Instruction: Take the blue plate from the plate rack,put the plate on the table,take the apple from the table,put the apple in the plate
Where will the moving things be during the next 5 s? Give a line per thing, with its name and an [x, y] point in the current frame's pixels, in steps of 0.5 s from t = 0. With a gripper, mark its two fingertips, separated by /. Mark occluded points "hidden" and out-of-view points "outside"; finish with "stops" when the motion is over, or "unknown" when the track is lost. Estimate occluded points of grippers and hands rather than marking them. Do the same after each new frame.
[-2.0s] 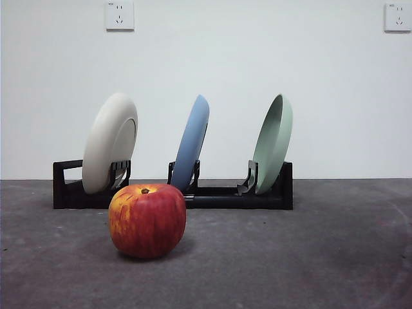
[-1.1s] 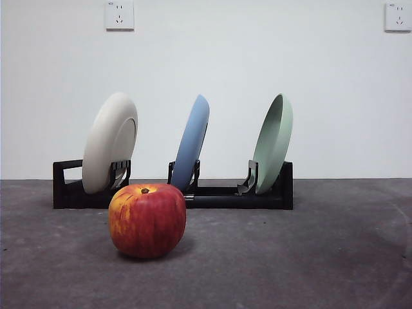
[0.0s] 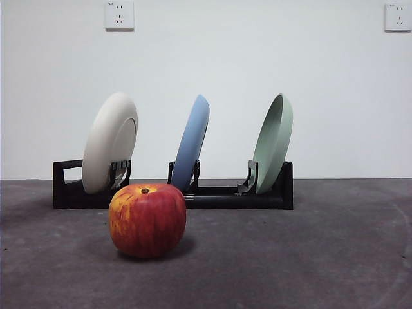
blue plate: [191, 144] [191, 144] [191, 144] [191, 144] [191, 144] [191, 138] [188, 83] [220, 51] [273, 60] [307, 142] [313, 199]
left gripper: outside [95, 37]/[98, 35] [176, 72]/[196, 54] [188, 100]/[217, 78] [197, 103]/[209, 99] [205, 92]/[212, 92] [205, 33]/[211, 35] [234, 2]/[239, 4] outside [376, 170]/[384, 178] [365, 195]/[373, 203]

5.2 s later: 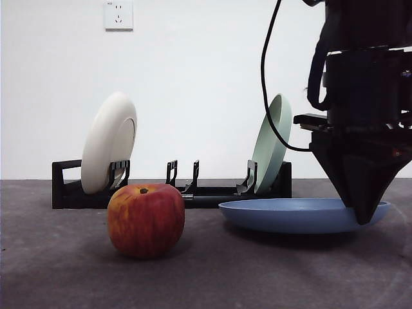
blue plate: [305, 215] [324, 226] stops
red apple: [147, 220] [147, 220] [147, 220] [147, 220] [147, 220] [147, 220] [148, 220] [162, 191] [226, 127] [306, 148] [325, 200]
left gripper: [357, 216]/[364, 224] [370, 239]/[394, 258] [358, 238]/[408, 270] outside outside outside outside outside outside outside outside
right gripper: outside outside outside outside [342, 40]/[354, 53] [203, 58]/[255, 95] [118, 154]/[201, 174] [122, 211]/[199, 196] [198, 139]/[256, 131] [279, 158]/[334, 150] [297, 209]/[355, 202]

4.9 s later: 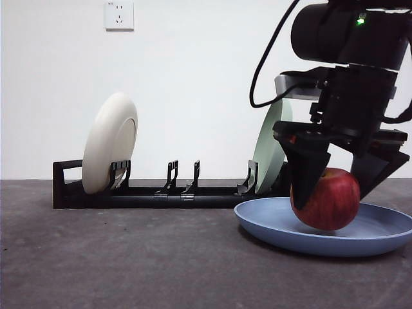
right gripper: [298, 209]/[355, 201] [289, 208]/[357, 206] [362, 64]/[410, 64] outside outside outside outside outside outside outside outside

